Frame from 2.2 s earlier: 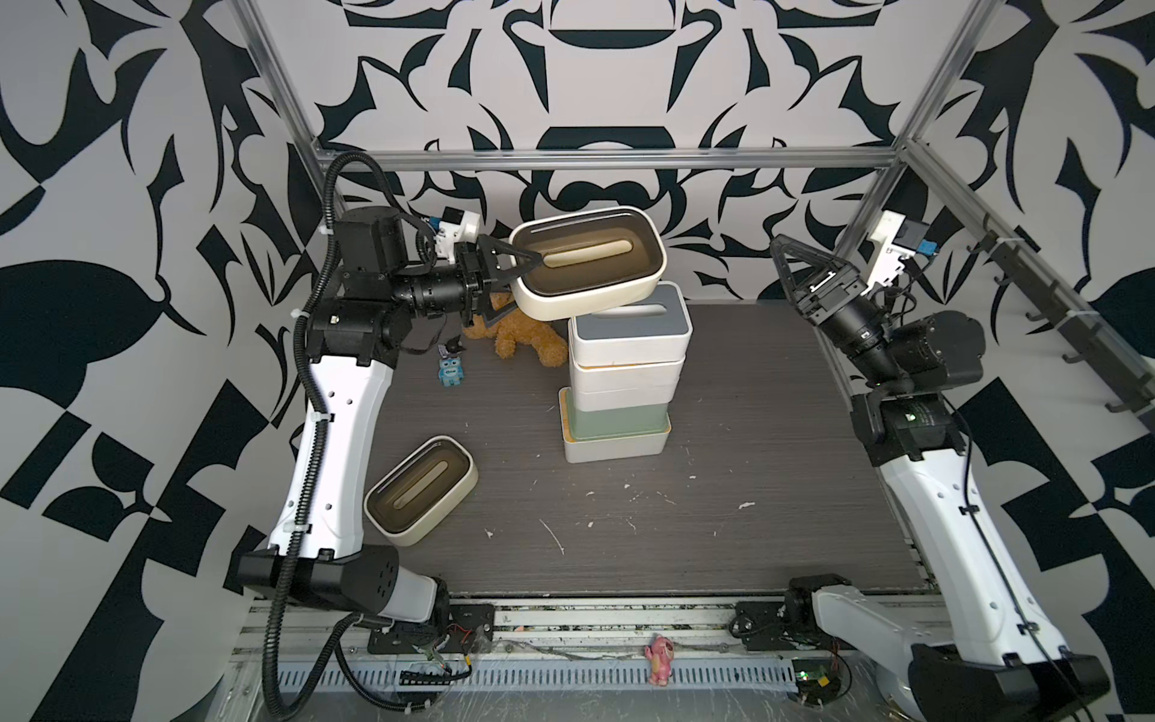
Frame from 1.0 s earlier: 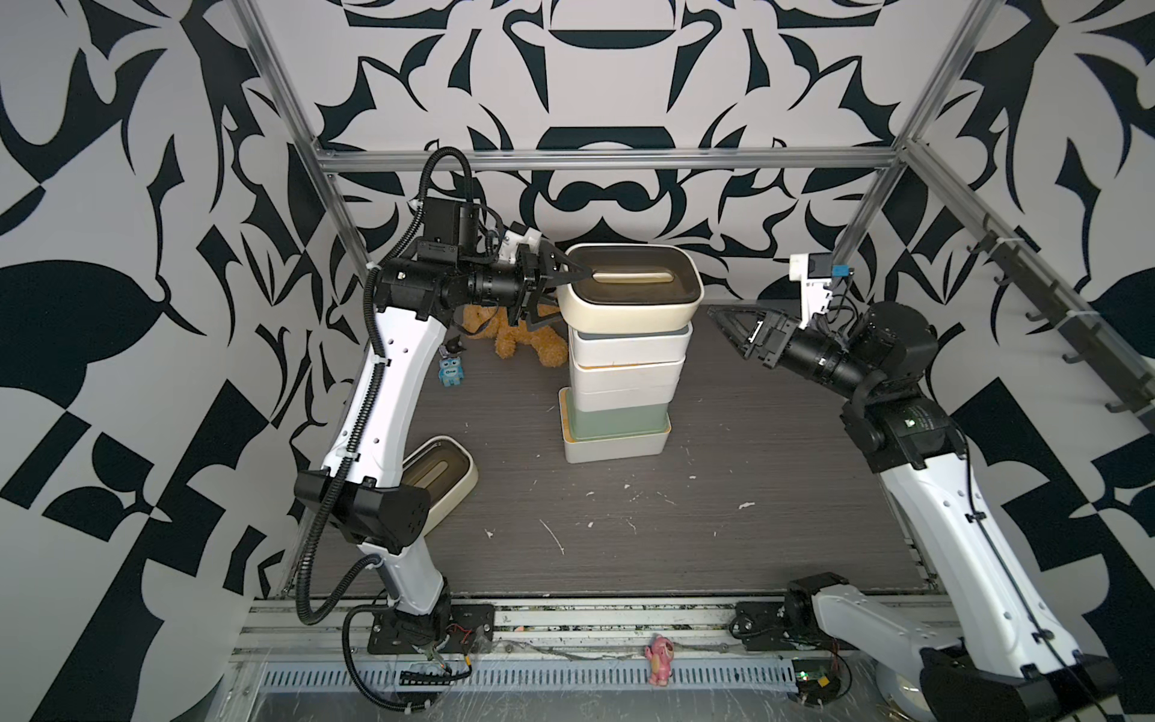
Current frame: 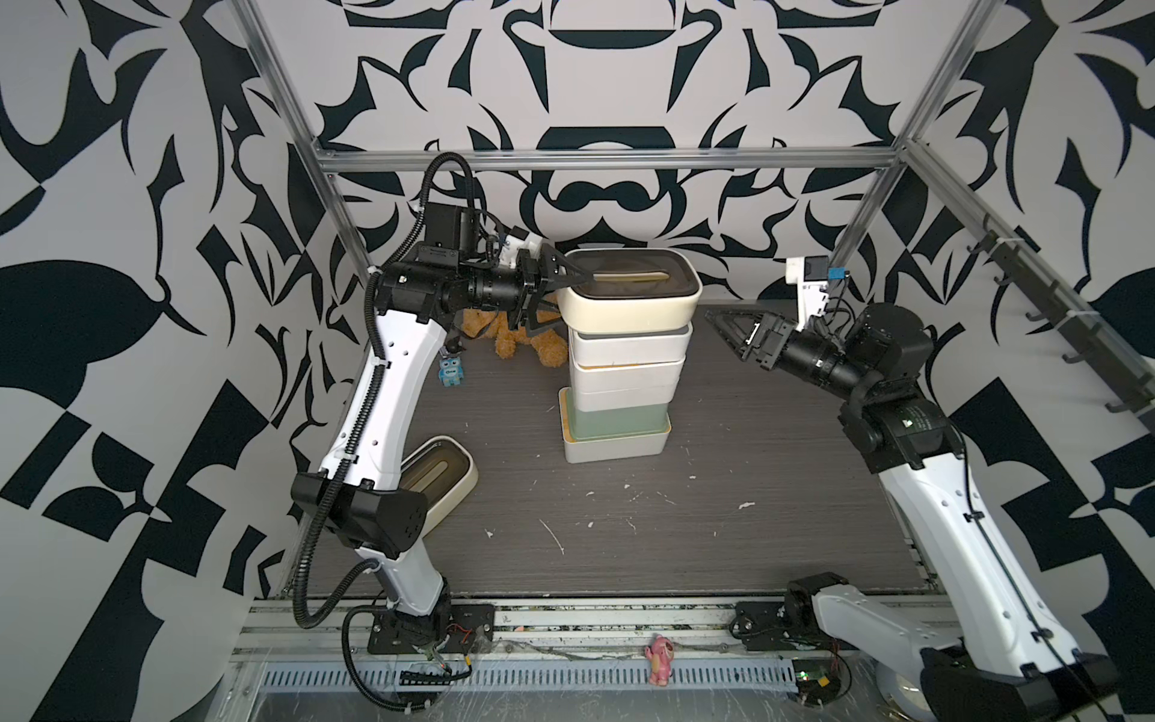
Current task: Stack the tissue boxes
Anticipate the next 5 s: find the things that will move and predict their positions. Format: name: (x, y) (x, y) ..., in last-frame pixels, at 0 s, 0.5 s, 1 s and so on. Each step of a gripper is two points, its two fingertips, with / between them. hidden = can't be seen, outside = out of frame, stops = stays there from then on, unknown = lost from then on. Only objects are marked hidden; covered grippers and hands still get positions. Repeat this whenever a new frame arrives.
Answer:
robot's left gripper: (573, 314)/(591, 278) (568, 319)/(590, 280) (563, 319)/(588, 280) (525, 310)/(556, 273) (525, 287)/(557, 254) (540, 276)/(573, 246) (552, 280)/(584, 250) (557, 281)/(589, 252) stops
robot's right gripper: (710, 315)/(724, 316) (710, 315)/(724, 316) (710, 315)/(725, 316) (710, 300)/(727, 306) (691, 278)/(706, 289) stops

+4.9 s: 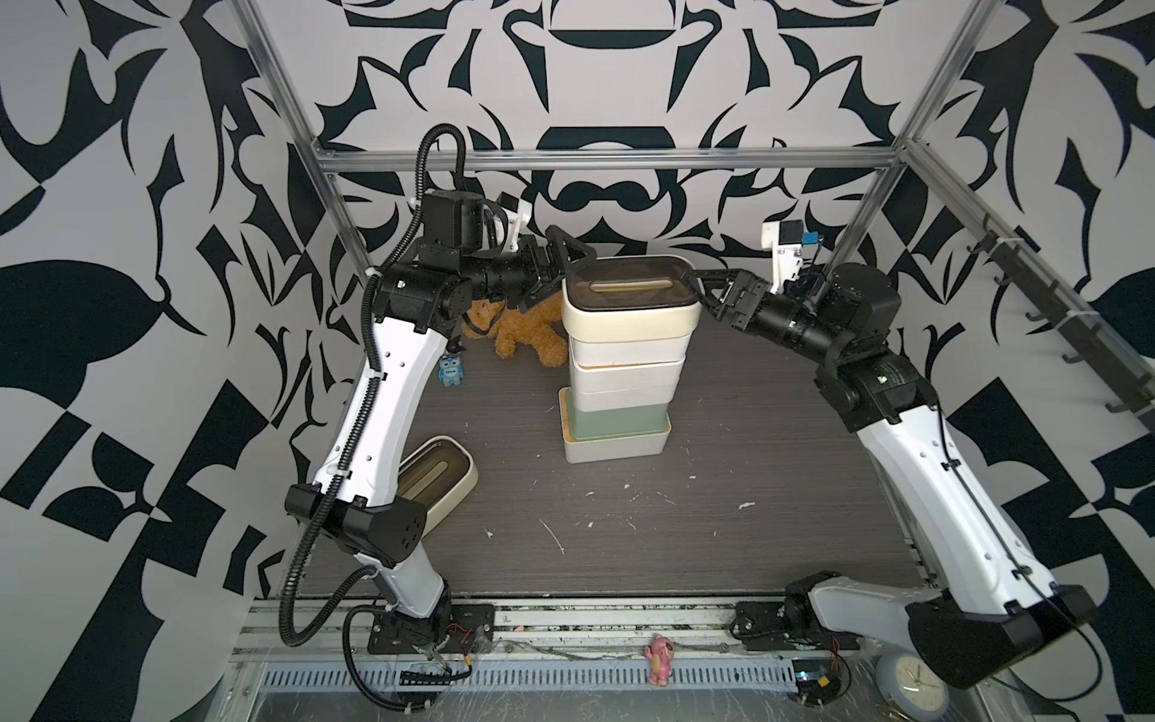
cream tissue box with brown lid: (421, 491) (421, 491) (421, 491) (421, 491) (421, 491) (421, 491) (423, 488) (433, 474) (447, 457) (462, 438) (465, 433)
robot's left gripper: (563, 283)/(596, 255) (563, 284)/(595, 256) (554, 287)/(588, 258) (497, 310)/(535, 281) (440, 464)/(484, 429) (389, 522)/(417, 468) (379, 542)/(393, 486) (391, 530)/(400, 476) (418, 501)/(429, 452) (450, 476)/(473, 433) (422, 449)/(464, 420)
robot's right gripper: (686, 277)/(702, 286) (681, 272)/(698, 282) (684, 272)/(704, 284) (716, 278)/(747, 288) (728, 332)/(764, 342) (730, 378)/(767, 387) (711, 389)/(746, 398) (708, 411)/(742, 421) (699, 409)/(731, 420) (694, 408)/(725, 420) (690, 414)/(720, 425)

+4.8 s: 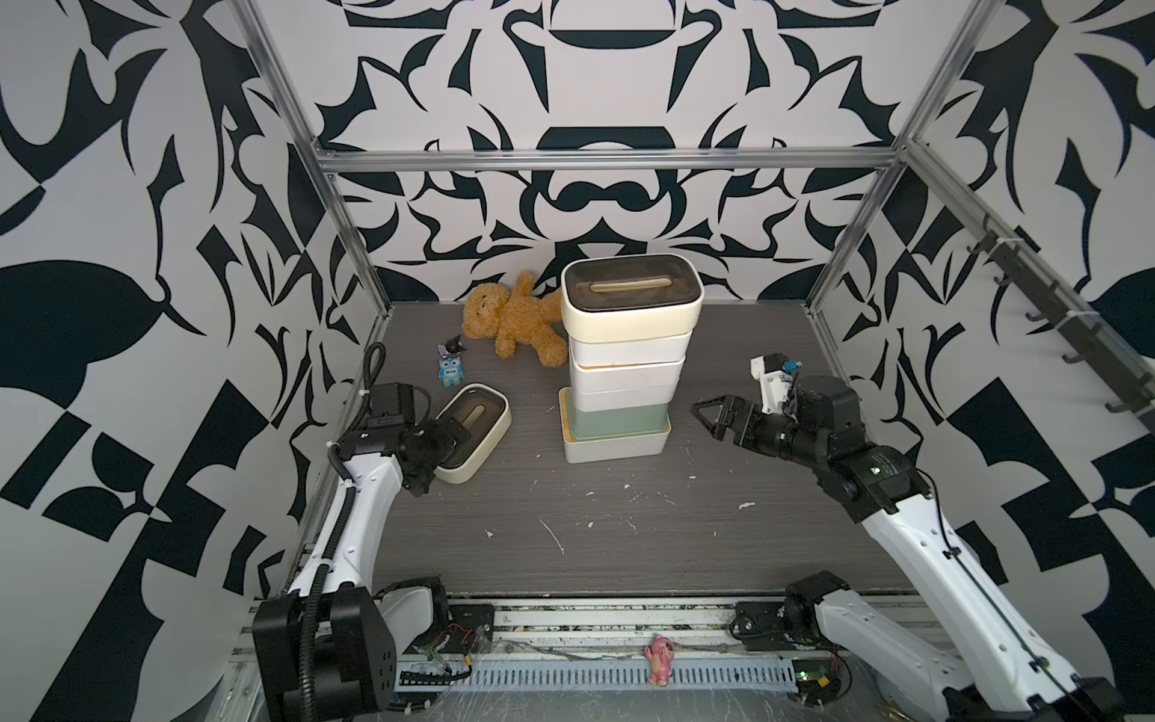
cream tissue box with brown lid: (466, 433) (465, 433) (464, 433) (464, 433) (464, 433) (466, 437) (473, 437) (475, 437) (476, 433) (478, 421) (496, 430)
robot's left gripper: (433, 472)/(466, 434) (420, 428)/(466, 418) (423, 422)/(467, 424) (434, 416)/(475, 420) (428, 422)/(466, 426) (432, 432)/(465, 435) (442, 440)/(473, 441) (443, 444)/(473, 446) (444, 438)/(470, 439) (446, 431)/(473, 430) (461, 436)/(487, 438)
robot's right gripper: (693, 408)/(723, 419) (688, 416)/(716, 428) (684, 419)/(712, 430) (685, 419)/(713, 431) (684, 418)/(711, 432) (684, 418)/(711, 432) (683, 418)/(710, 432) (683, 418)/(709, 432) (683, 419)/(709, 433) (688, 405)/(715, 418) (705, 385)/(732, 401)

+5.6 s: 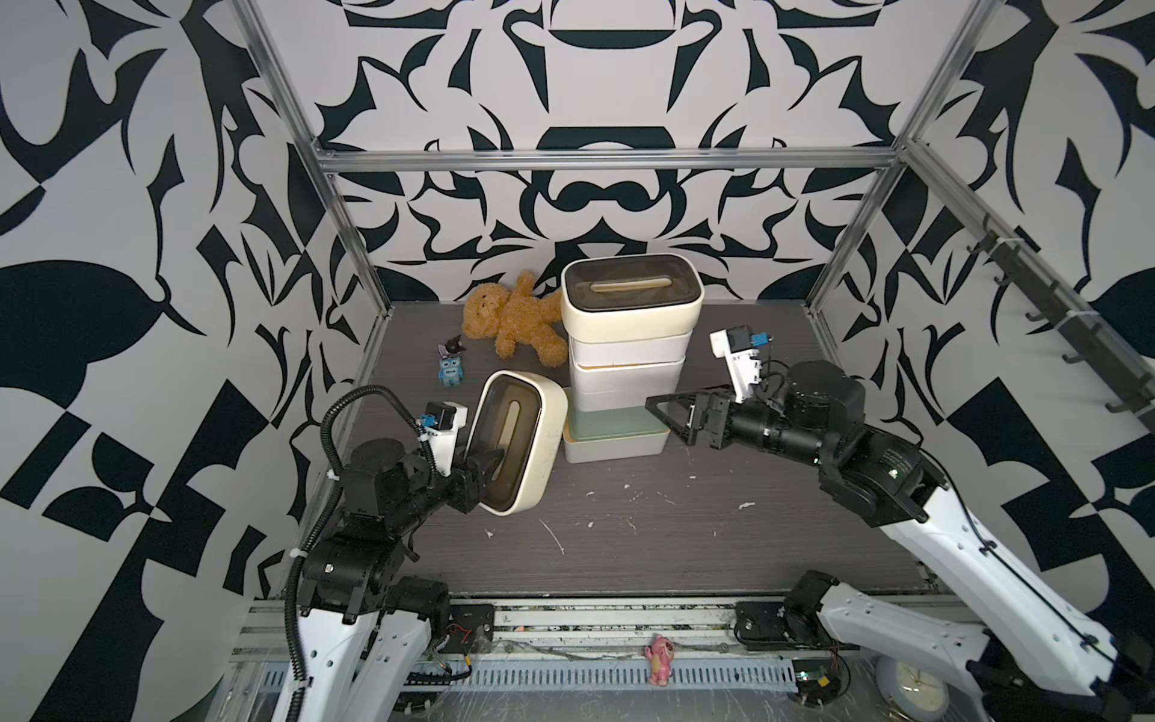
cream tissue box with brown lid: (516, 442) (548, 457) (572, 460) (577, 459) (579, 458) (579, 458) (577, 458) (575, 458) (572, 458) (542, 392) (577, 277)
robot's left gripper: (479, 441)/(503, 452) (510, 444)/(532, 463) (535, 440)/(556, 464) (539, 437)/(559, 461) (540, 437)/(561, 461) (542, 434)/(563, 459) (539, 431)/(569, 465) (530, 436)/(566, 478) (495, 407)/(544, 450) (432, 389)/(495, 419) (441, 382)/(502, 416)
robot's right gripper: (652, 399)/(676, 395) (590, 420)/(623, 406) (592, 423)/(628, 415) (596, 432)/(628, 426) (593, 440)/(623, 435) (597, 443)/(621, 440) (598, 448)/(622, 444) (601, 450)/(626, 444) (594, 441)/(619, 434) (567, 374)/(590, 367) (609, 257)/(629, 262)

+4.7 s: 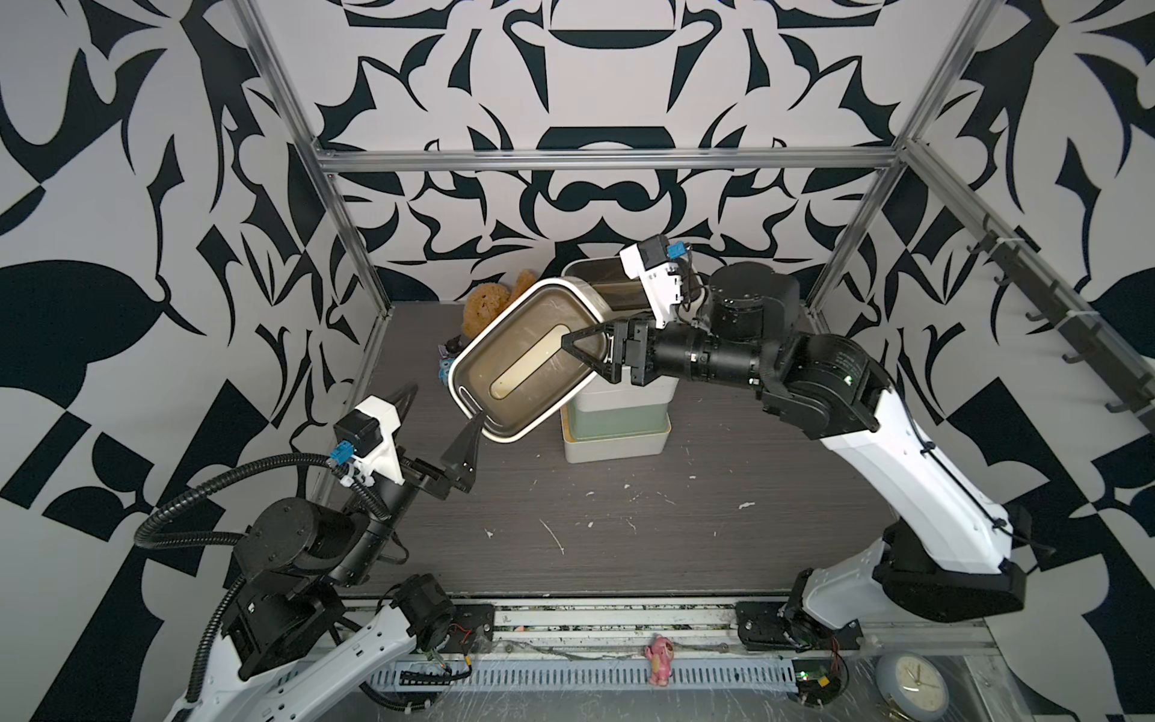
cream tissue box with brown lid: (531, 359) (608, 222) (644, 204) (645, 228) (645, 247) (648, 249) (651, 247) stops
robot's left gripper: (422, 383)/(487, 412) (473, 378)/(530, 416) (503, 363)/(557, 402) (523, 353)/(575, 399) (520, 355)/(573, 399) (524, 352)/(577, 396) (527, 341)/(582, 381) (536, 317)/(592, 358) (564, 310)/(617, 345) (563, 305)/(617, 330) (552, 292)/(599, 302)
robot's right gripper: (567, 338)/(590, 332) (652, 211)/(668, 228) (689, 190)/(695, 221) (681, 215)/(687, 251) (682, 229)/(690, 266) (682, 214)/(690, 267) (686, 215)/(701, 265) (680, 222)/(702, 267) (680, 229)/(706, 269) (683, 232)/(709, 271) (690, 227)/(719, 264)

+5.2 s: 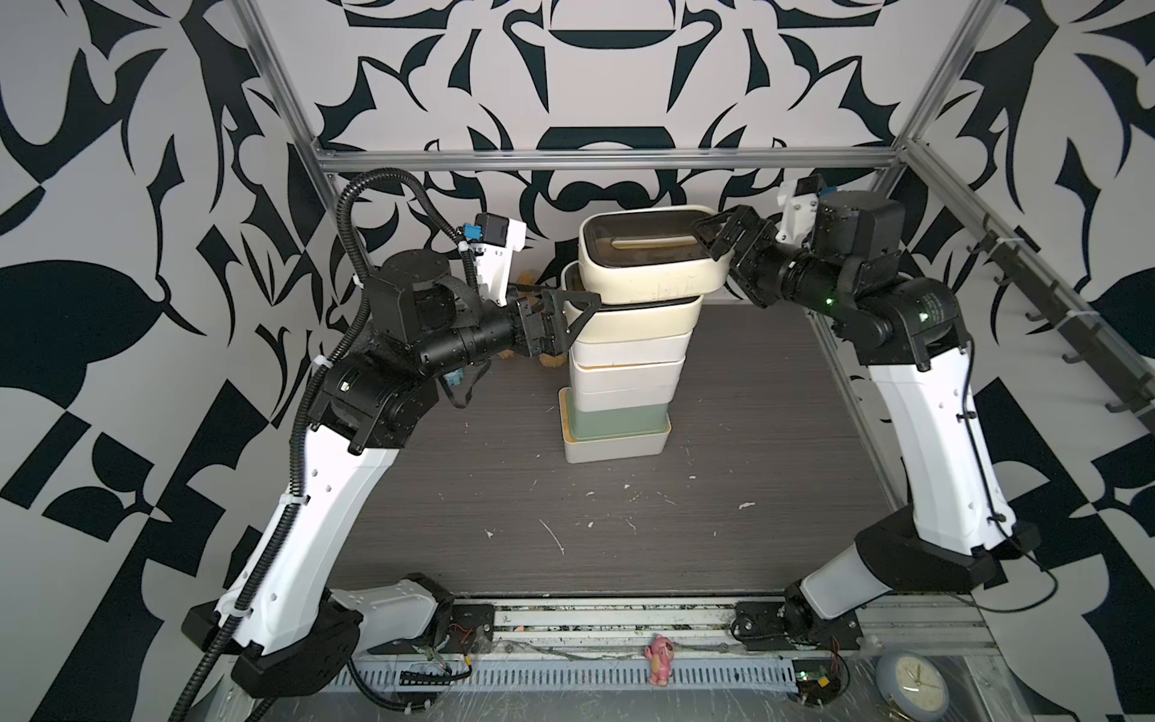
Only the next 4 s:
robot's left gripper: (555, 292)/(599, 300) (556, 266)/(599, 265) (567, 252)/(609, 246) (571, 254)/(612, 247) (568, 252)/(609, 246) (568, 252)/(608, 245) (568, 251)/(607, 244) (566, 247)/(604, 241) (555, 249)/(597, 240)

